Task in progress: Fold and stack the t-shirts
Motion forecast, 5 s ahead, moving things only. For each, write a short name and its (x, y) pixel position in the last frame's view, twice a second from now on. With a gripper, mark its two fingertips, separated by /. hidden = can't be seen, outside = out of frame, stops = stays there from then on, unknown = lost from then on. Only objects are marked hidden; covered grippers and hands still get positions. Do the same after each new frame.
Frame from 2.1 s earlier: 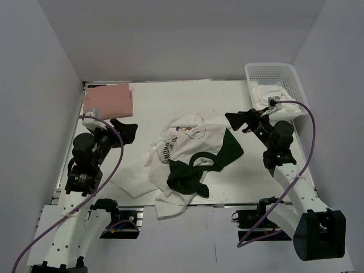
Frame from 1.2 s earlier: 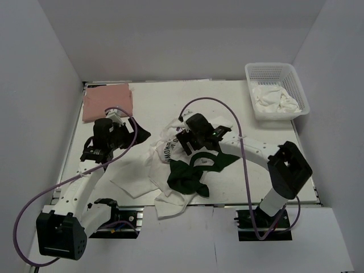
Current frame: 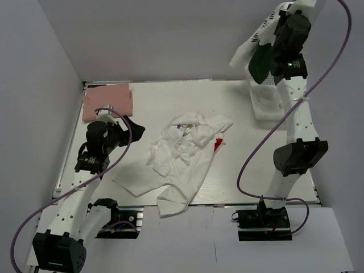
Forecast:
white t-shirt with green sleeves: (262, 47) (276, 93) (277, 97) (277, 98) (277, 98) stops
white t-shirt with small colorful print: (184, 139) (184, 139) (184, 139) (184, 139) (198, 106) (246, 59) (282, 63) (275, 84) stops
robot's left gripper: (129, 132)/(144, 128) (131, 134)/(145, 130) (131, 142)/(144, 135) (128, 142)/(142, 136) (126, 142)/(140, 135) (121, 139)/(135, 132) (117, 142)/(132, 133) (120, 159)/(134, 147) (126, 182)/(139, 170) (131, 178)/(137, 172) (137, 172)/(137, 172)
robot's right gripper: (292, 16)/(292, 16) (291, 50)/(297, 51) (219, 82)/(236, 74) (187, 132)/(196, 121) (197, 98)/(197, 98) outside (322, 32)/(323, 32) (262, 66)/(283, 66) (191, 114)/(205, 104) (180, 133)/(190, 120) (177, 135)/(180, 130)

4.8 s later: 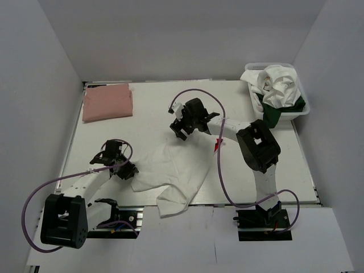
white t-shirt with red Coca-Cola print: (176, 168) (175, 159) (163, 122) (166, 107) (178, 118) (184, 141) (184, 143) (184, 143) (184, 143) (171, 131) (171, 113)
robot's left gripper: (135, 174)/(138, 171) (138, 169)/(138, 169) (125, 130)/(125, 130) (73, 88)/(73, 88) (89, 90)/(89, 90) (117, 151)/(131, 138) (115, 158)/(129, 146) (112, 153)/(124, 142) (123, 142)/(123, 142) (103, 113)/(103, 113) (71, 73)/(71, 73)
robot's right gripper: (177, 135)/(184, 123) (176, 131)/(176, 131) (185, 95)/(185, 95) (248, 61)/(248, 61) (243, 58)/(243, 58) (215, 113)/(231, 106) (201, 141)/(217, 136) (209, 192)/(224, 186) (211, 191)/(211, 191) (227, 134)/(227, 134) (270, 72)/(270, 72)

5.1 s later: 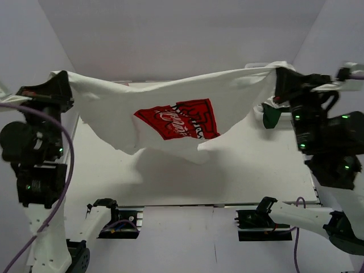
white t-shirt with red Coca-Cola print: (171, 111) (176, 127) (170, 162) (179, 177) (179, 174) (179, 171) (178, 154) (178, 154) (178, 154) (174, 155) (173, 156)
robot's left gripper: (62, 69)/(62, 69) outside (100, 56)/(100, 56) (121, 105)/(135, 98) (128, 150)/(142, 141) (134, 136)/(149, 129) (132, 114)/(146, 109) (137, 133)/(153, 126) (139, 154)/(154, 146) (133, 157)/(148, 148) (131, 145)/(147, 137)
robot's right gripper: (281, 65)/(281, 65) outside (246, 71)/(246, 71) (221, 109)/(238, 107) (215, 126)/(232, 128) (214, 133)/(230, 135) (215, 120)/(231, 121) (215, 149)/(232, 150) (240, 153)/(257, 159) (255, 154)/(271, 164) (227, 138)/(243, 142)

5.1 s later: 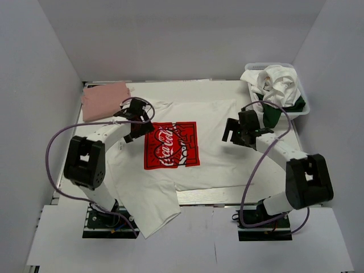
white t-shirt with red Coca-Cola print: (173, 156) (177, 145) (180, 132) (180, 132) (180, 132) (181, 134) (181, 134) (182, 135) (183, 139) (186, 137) (187, 127)
robot's left gripper: (133, 140)/(149, 132) (144, 117)/(159, 113) (147, 111)/(162, 107) (130, 171)/(147, 162) (129, 204)/(145, 196) (145, 202)/(145, 202) (143, 199)/(143, 199) (142, 201)/(142, 201) (144, 209)/(144, 209) (159, 176)/(159, 176) (154, 120)/(154, 120)
robot's right gripper: (224, 138)/(240, 142) (221, 127)/(236, 132) (220, 116)/(235, 119) (226, 131)/(243, 136) (227, 128)/(243, 134) (234, 138)/(249, 146) (242, 158)/(257, 166) (248, 158)/(253, 161) (258, 162)/(258, 162) (251, 157)/(251, 157) (250, 129)/(250, 129)

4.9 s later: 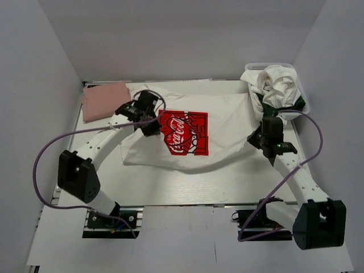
white t-shirt with red Coca-Cola print: (187, 129) (187, 120) (187, 120) (187, 121) (187, 130) (187, 147) (188, 146) stops
robot's left gripper: (158, 133)/(158, 133) (148, 108)/(148, 108) (138, 112)/(154, 106) (133, 146)/(148, 139) (129, 159)/(144, 149) (128, 169)/(143, 157) (145, 158)/(160, 149) (155, 145)/(170, 137) (174, 112)/(188, 107) (148, 131)/(165, 126) (175, 129)/(190, 125)
robot's right gripper: (250, 137)/(250, 137) (251, 119)/(251, 119) (240, 115)/(248, 119) (222, 132)/(238, 137) (224, 149)/(239, 155) (225, 161)/(242, 164) (224, 159)/(240, 162) (224, 158)/(240, 161) (226, 154)/(243, 158) stops

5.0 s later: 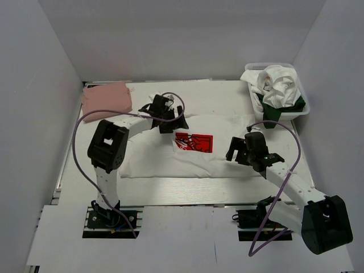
white t-shirt with red Coca-Cola print: (188, 144) (188, 144) (188, 144) (187, 151) (187, 152) (187, 152) (187, 152) (187, 152) (187, 152) (187, 153) (187, 155)
robot's left gripper: (174, 131)/(188, 128) (165, 130)/(180, 127) (139, 162)/(154, 154) (129, 182)/(145, 171) (131, 152)/(147, 140) (141, 93)/(157, 86) (143, 103)/(158, 98) (154, 101)/(154, 101) (150, 103)/(150, 103) (150, 104)/(150, 104) (144, 114)/(144, 114)
robot's right gripper: (227, 155)/(244, 159) (229, 153)/(246, 156) (227, 157)/(244, 161) (226, 161)/(242, 165) (226, 137)/(242, 141) (225, 108)/(242, 112) (226, 110)/(243, 113) (231, 114)/(247, 118) (231, 116)/(244, 120) (239, 121)/(239, 121) (244, 124)/(244, 124)

